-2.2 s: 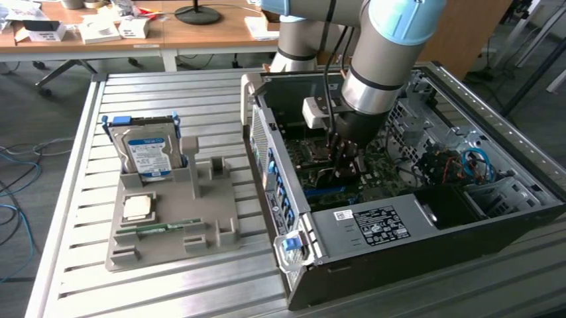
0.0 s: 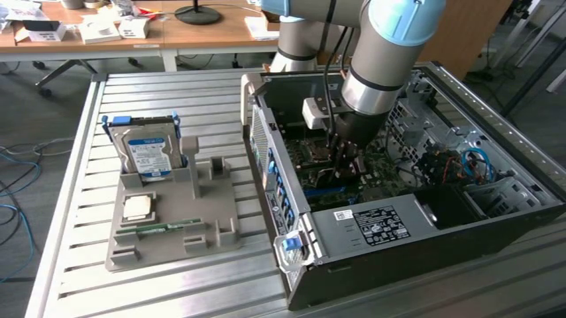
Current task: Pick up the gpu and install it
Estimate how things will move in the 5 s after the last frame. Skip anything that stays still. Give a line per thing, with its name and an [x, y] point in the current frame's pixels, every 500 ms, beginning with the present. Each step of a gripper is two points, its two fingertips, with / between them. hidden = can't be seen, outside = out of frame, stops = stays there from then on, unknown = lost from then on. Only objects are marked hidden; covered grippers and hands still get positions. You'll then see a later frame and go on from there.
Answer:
gripper: [331, 171]/[334, 178] [331, 171]/[334, 178] [331, 169]/[335, 179] [330, 168]/[336, 180] [330, 168]/[336, 180] [332, 164]/[337, 177] [334, 156]/[340, 169] [336, 151]/[342, 164] [337, 146]/[343, 159] [339, 140]/[346, 153] [342, 133]/[348, 146]

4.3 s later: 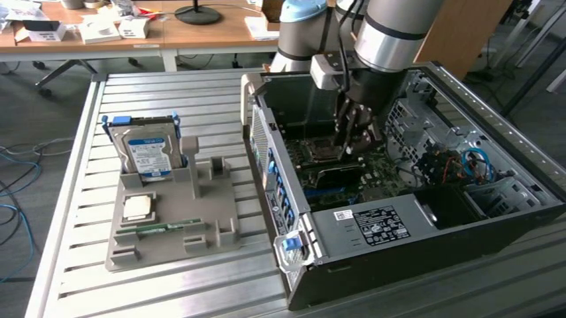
gripper: [338, 143]/[345, 156] [341, 136]/[347, 149] [343, 129]/[350, 142] [345, 124]/[351, 137] [345, 124]/[351, 137] [345, 124]/[351, 137] [345, 125]/[351, 136] [347, 129]/[349, 133] [348, 130]/[348, 131] [347, 132]/[347, 133] [346, 136]/[346, 137]

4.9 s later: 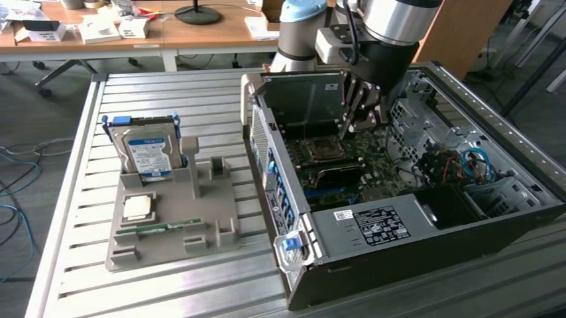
gripper: [346, 136]/[346, 136] [345, 140]/[345, 140] [343, 143]/[343, 144] [342, 147]/[342, 147] [341, 151]/[341, 151] [340, 154]/[340, 154] [338, 158]/[339, 158] [338, 159]/[338, 159] [334, 157]/[334, 157] [331, 156]/[331, 156] [329, 158]/[329, 158]

